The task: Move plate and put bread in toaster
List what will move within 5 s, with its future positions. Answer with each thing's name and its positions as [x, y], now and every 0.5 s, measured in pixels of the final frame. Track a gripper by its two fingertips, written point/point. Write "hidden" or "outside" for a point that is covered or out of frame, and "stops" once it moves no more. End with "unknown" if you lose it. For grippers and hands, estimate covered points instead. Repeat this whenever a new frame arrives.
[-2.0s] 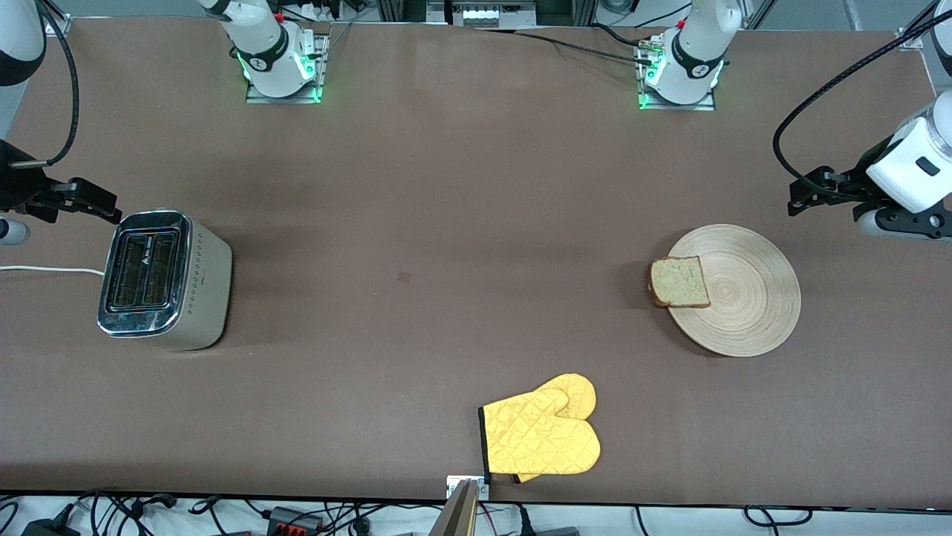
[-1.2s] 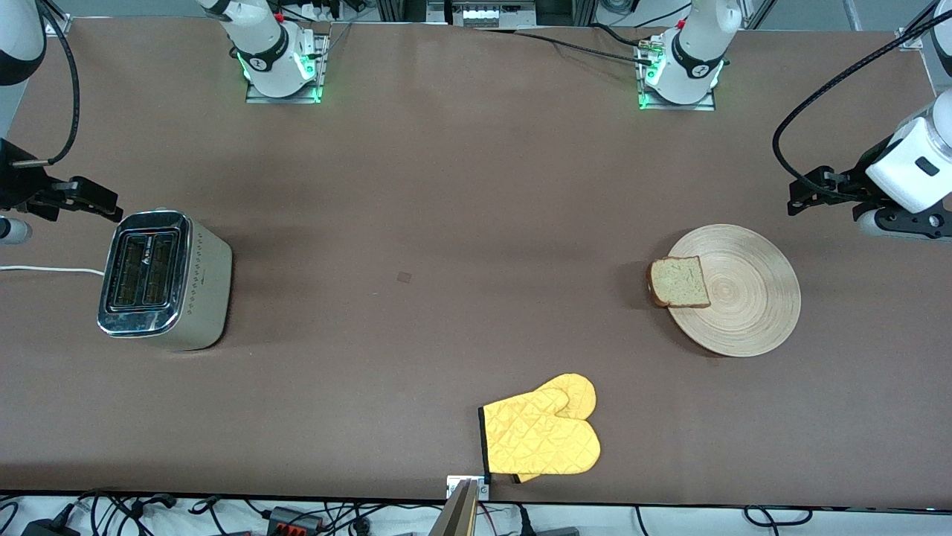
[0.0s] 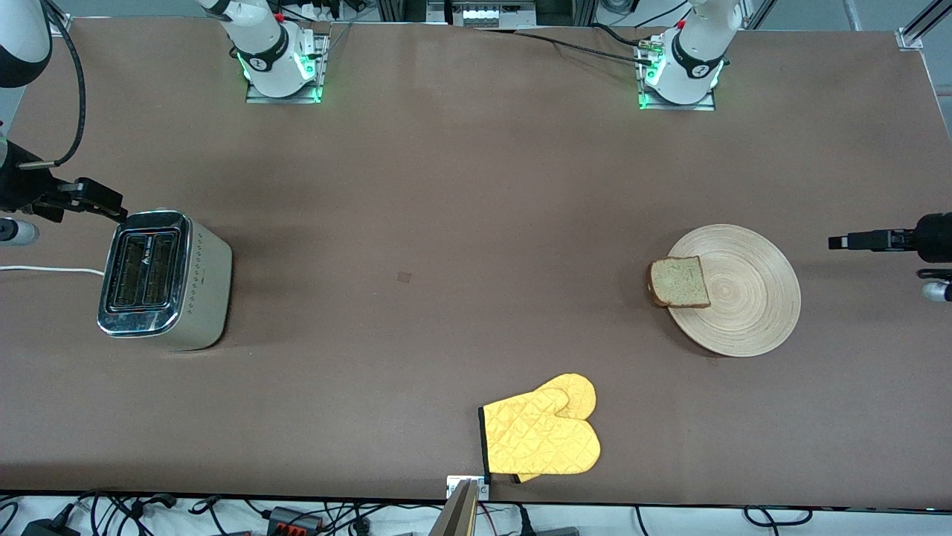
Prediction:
round wooden plate: [733, 290] [733, 290] [733, 290] [733, 290] [733, 290] [732, 292] [695, 295] [618, 297] [531, 283] [482, 274] [482, 272]
slice of bread: [678, 281] [678, 281] [678, 281] [678, 281] [678, 281] [675, 285] [637, 286] [562, 283] [475, 271] [430, 263] [430, 259]
robot's left gripper: [830, 244]/[862, 244] [827, 262]/[838, 268] [816, 271]/[819, 282] [786, 279]/[786, 285] [776, 280]/[776, 282] [776, 281]/[776, 282] [763, 290]/[763, 291] [666, 295]/[667, 296] [578, 279]/[579, 280] [530, 268]/[532, 269] [536, 270]/[546, 276]
robot's right gripper: [64, 217]/[122, 218] [65, 218]/[123, 218] [67, 219]/[124, 220] [68, 219]/[125, 220] [85, 220]/[140, 220] [146, 231]/[198, 226] [197, 252]/[243, 245] [245, 265]/[287, 257] [285, 269]/[321, 263] [312, 270]/[345, 267] [329, 265]/[360, 263]

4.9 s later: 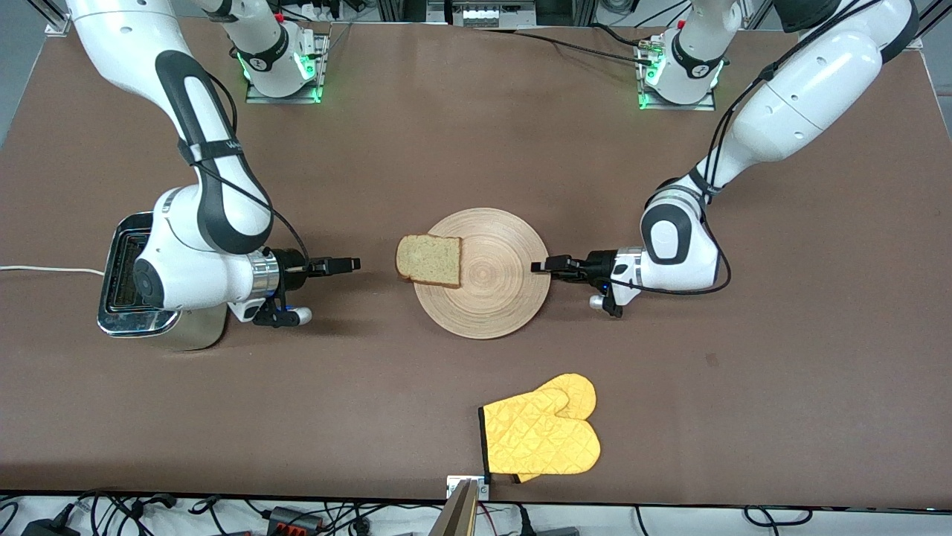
slice of bread: [430, 259] [430, 259] [430, 259] [430, 259] [433, 261] [432, 263] [348, 260] [263, 255] [176, 249] [143, 253] [140, 258]
robot's left gripper: [532, 268]/[540, 273] [587, 275]/[593, 288] [667, 271]/[673, 293] [726, 264]/[750, 282] [735, 269]/[778, 280] [712, 274]/[760, 281] [759, 276]/[817, 279] [797, 223]/[859, 222] [802, 231]/[864, 229] [801, 210]/[864, 209] [777, 208]/[841, 211]
robot's right gripper: [325, 265]/[356, 263] [356, 265]/[385, 264] [384, 263]/[410, 263] [393, 262]/[419, 262] [402, 261]/[417, 261] [409, 264]/[413, 264] [354, 265]/[358, 265] [230, 252]/[235, 253] [155, 238]/[161, 239] [105, 247]/[112, 248] [121, 250]/[128, 250]

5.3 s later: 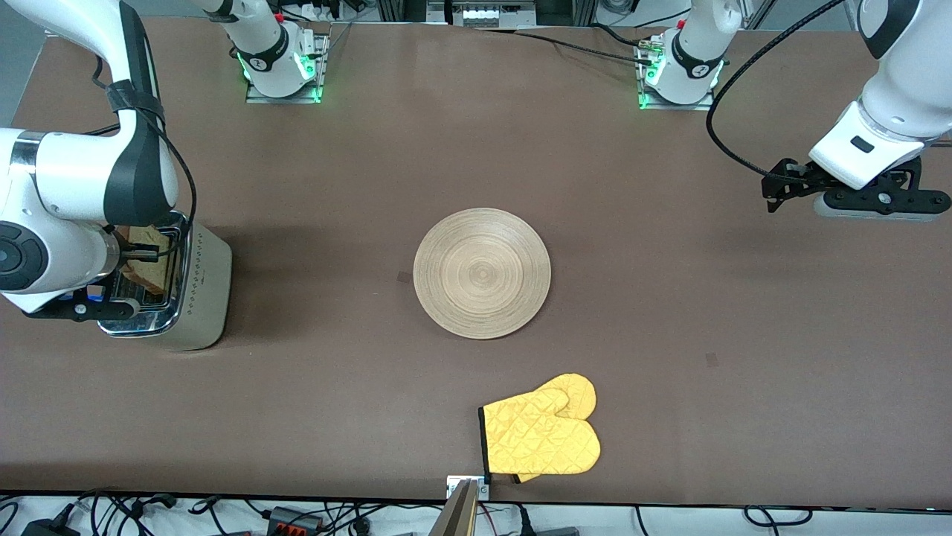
robot's left gripper: [772, 207]/[835, 210] [770, 207]/[833, 210] [766, 206]/[828, 210] [764, 204]/[826, 208] [763, 202]/[825, 206] [762, 202]/[823, 205] [763, 202]/[824, 205] [757, 202]/[816, 203] stops
robot's right gripper: [124, 248]/[131, 249] [131, 252]/[137, 253] [135, 253]/[152, 255] [100, 257]/[154, 265] [87, 259]/[143, 266] [87, 256]/[141, 264] [53, 261]/[106, 269] [41, 248]/[98, 252] [65, 201]/[119, 204] [69, 190]/[123, 192] [68, 191]/[123, 193]

